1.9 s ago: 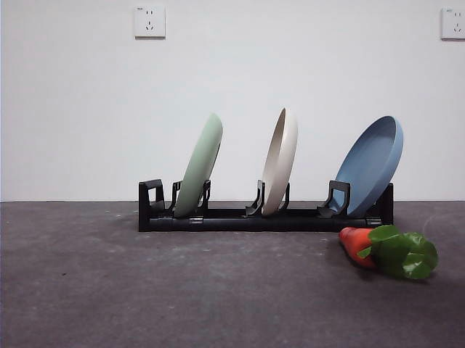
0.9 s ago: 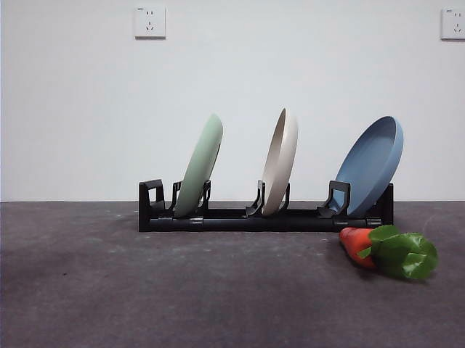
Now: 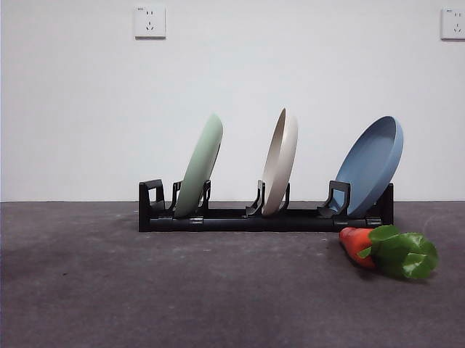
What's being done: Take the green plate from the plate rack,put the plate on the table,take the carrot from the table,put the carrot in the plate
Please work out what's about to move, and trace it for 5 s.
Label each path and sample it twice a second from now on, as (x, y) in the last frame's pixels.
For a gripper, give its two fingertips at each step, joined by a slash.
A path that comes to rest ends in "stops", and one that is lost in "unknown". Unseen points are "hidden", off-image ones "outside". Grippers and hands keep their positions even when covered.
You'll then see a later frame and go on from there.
green plate: (199, 165) (199, 165) (199, 165) (199, 165) (199, 165) (200, 164) (198, 102) (172, 22) (190, 98) (208, 223) (213, 254)
left gripper: outside (126, 42)/(169, 3) (176, 102)/(217, 80) (195, 133)/(233, 121) (207, 137)/(222, 134) (214, 135)/(220, 137) (212, 67)/(218, 69) outside (207, 75)/(213, 85) (214, 231)/(217, 241) (216, 256)/(235, 280)

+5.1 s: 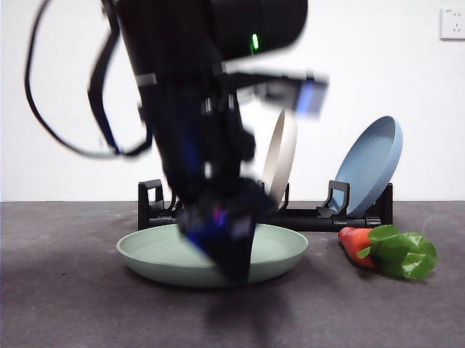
orange carrot with green leaves: (389, 251) (389, 251) (389, 251) (394, 253) (346, 173) (248, 217) (248, 245) stops
right gripper: outside (364, 123)/(435, 160) (330, 242)/(408, 244) (357, 255)/(391, 245) (310, 170)/(344, 162) (213, 213)/(247, 207) (217, 207)/(269, 212) (215, 137)/(299, 164) outside outside outside

